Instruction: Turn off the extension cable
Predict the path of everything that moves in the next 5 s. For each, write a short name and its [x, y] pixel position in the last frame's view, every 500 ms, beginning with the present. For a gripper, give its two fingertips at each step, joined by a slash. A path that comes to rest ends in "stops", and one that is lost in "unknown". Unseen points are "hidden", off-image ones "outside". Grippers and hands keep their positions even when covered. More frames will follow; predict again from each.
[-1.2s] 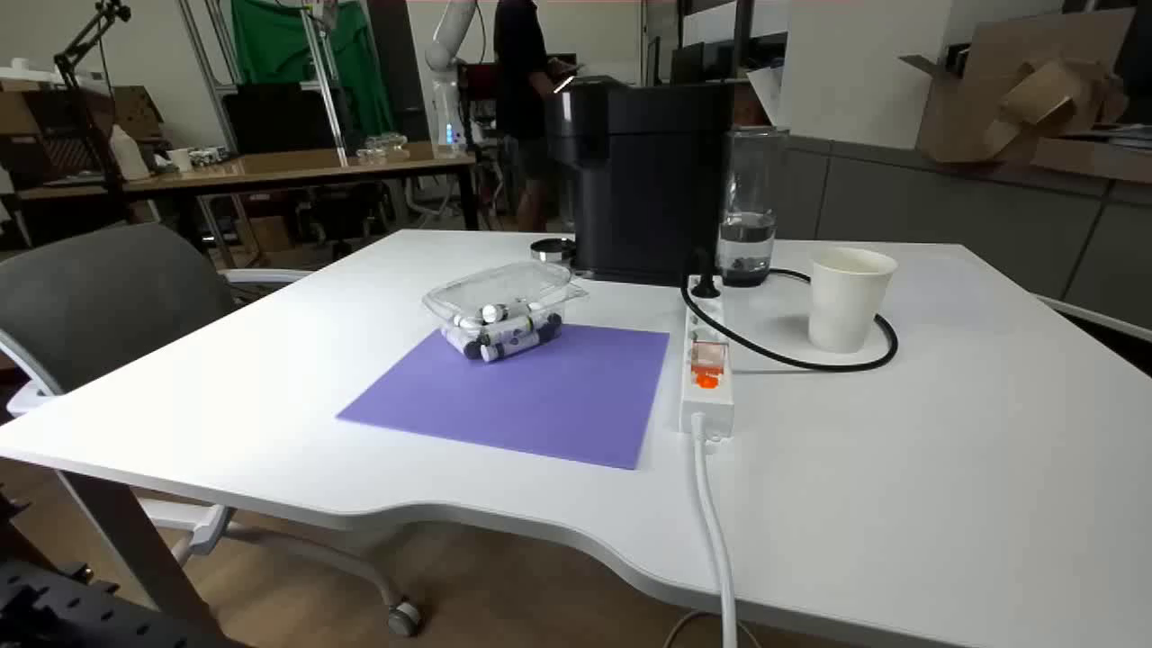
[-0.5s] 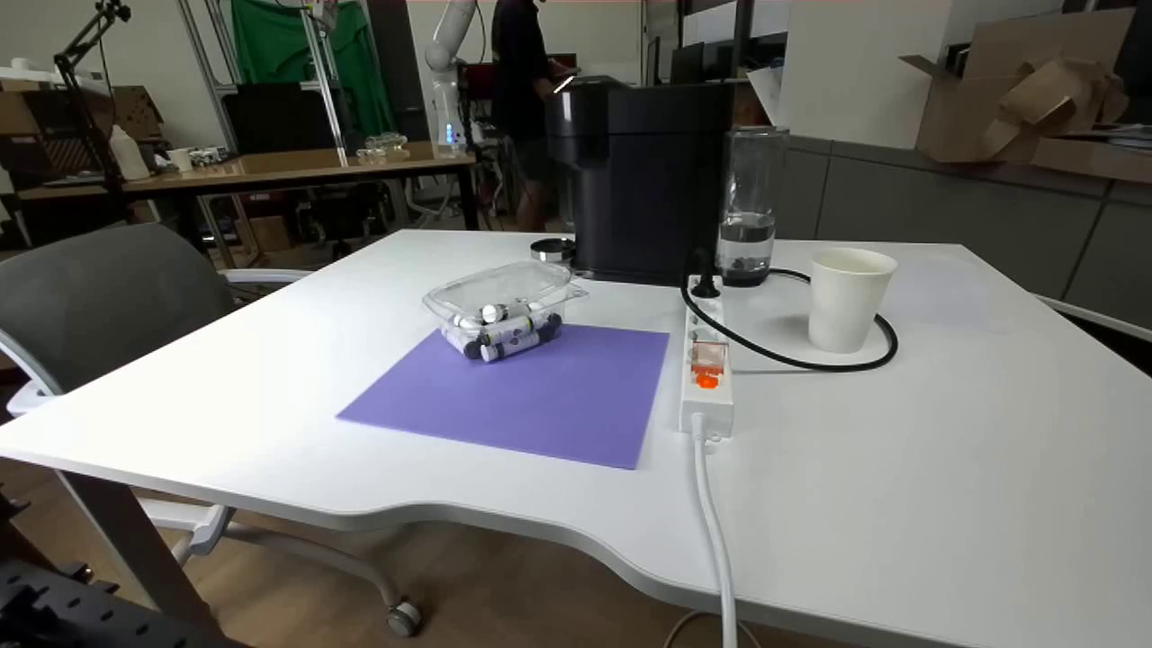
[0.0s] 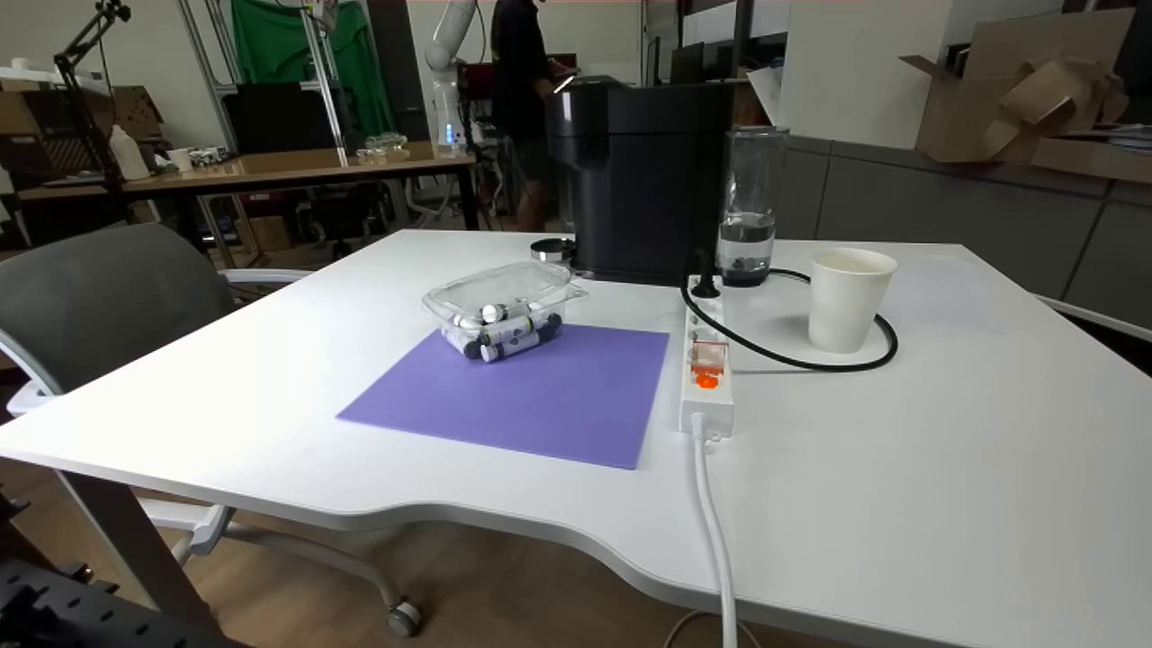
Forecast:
gripper: outside [620, 48]/[513, 67] [697, 136]/[589, 147] [711, 177]/[604, 186] [740, 284]/[675, 285] [722, 326]/[713, 326] [708, 344]/[707, 344] [703, 354]/[702, 354] [707, 365]/[706, 365] [718, 381]/[717, 381] [719, 382]/[718, 382]

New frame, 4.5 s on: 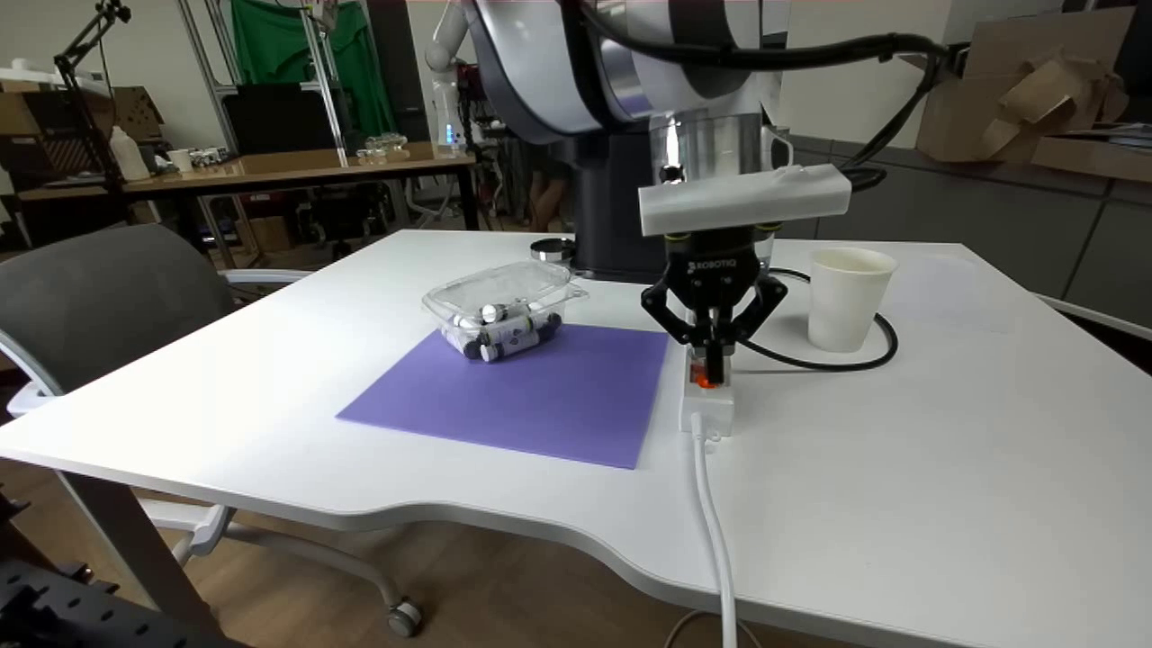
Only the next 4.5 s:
gripper: [718, 380]/[717, 380] [719, 382]/[718, 382] [714, 378]/[714, 379] [692, 371]/[691, 371] [694, 373]/[693, 373] [722, 380]/[721, 381] [726, 380]/[725, 380] [703, 347]/[702, 347] [683, 286]/[651, 291] [671, 241]/[593, 253]

